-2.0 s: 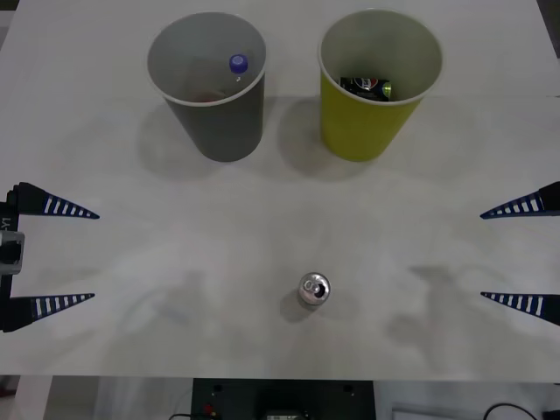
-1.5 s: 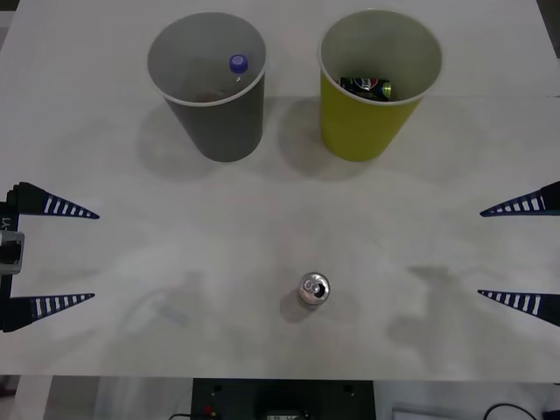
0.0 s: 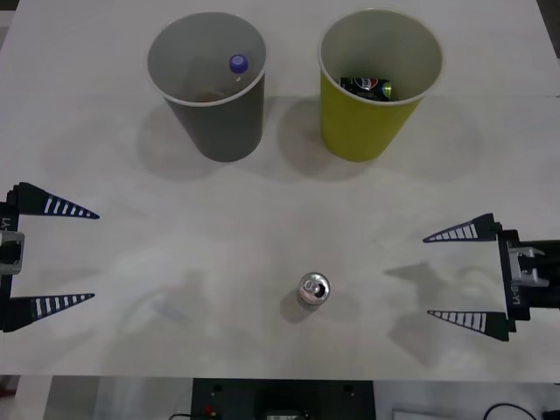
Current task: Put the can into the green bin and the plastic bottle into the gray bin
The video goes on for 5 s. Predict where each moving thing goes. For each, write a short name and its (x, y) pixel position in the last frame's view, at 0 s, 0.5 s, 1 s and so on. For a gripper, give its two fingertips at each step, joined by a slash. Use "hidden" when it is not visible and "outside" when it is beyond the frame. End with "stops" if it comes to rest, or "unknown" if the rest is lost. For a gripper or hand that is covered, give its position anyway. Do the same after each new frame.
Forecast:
black can with silver top: (313, 290) (313, 290) (313, 290) (313, 290) (314, 290) (314, 290) (313, 289) (312, 288) (329, 273) (350, 254) (371, 234)
robot's right gripper: (431, 310)/(426, 244) (391, 317)/(388, 254) (355, 319)/(357, 259) (324, 323)/(329, 264) (300, 322)/(309, 265) (289, 323)/(300, 267) (294, 300)/(296, 287) (294, 293)/(295, 288) (312, 284)/(312, 279) (331, 257)/(333, 253) (354, 234)/(357, 231)

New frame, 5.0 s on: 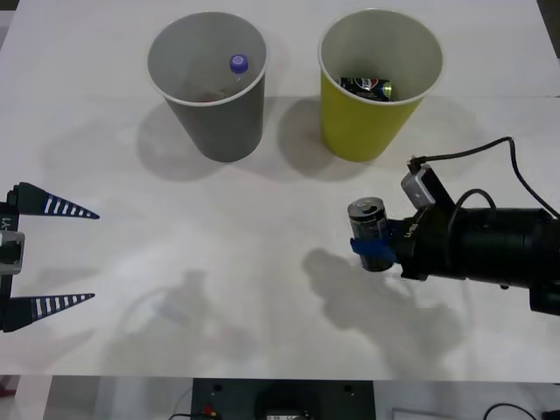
black can with silver top: (371, 234) (416, 191) (461, 148) (447, 101) (424, 52) (402, 36) (383, 58) (363, 79) (360, 91) (362, 95) (362, 95)
robot's right gripper: (354, 234)/(357, 231) (399, 202)/(402, 200) (443, 153)/(446, 150) (449, 90)/(452, 87) (417, 41)/(421, 39) (388, 36)/(392, 34) (380, 40)/(401, 24) (381, 39)/(422, 8) (401, 53)/(434, 15) (432, 112)/(446, 54) (456, 174)/(465, 109)

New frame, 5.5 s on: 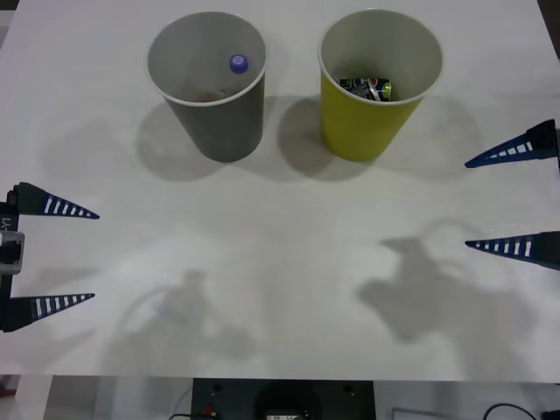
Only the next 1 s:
robot's right gripper: (472, 241)/(471, 169) (488, 276)/(485, 202) (495, 290)/(492, 216)

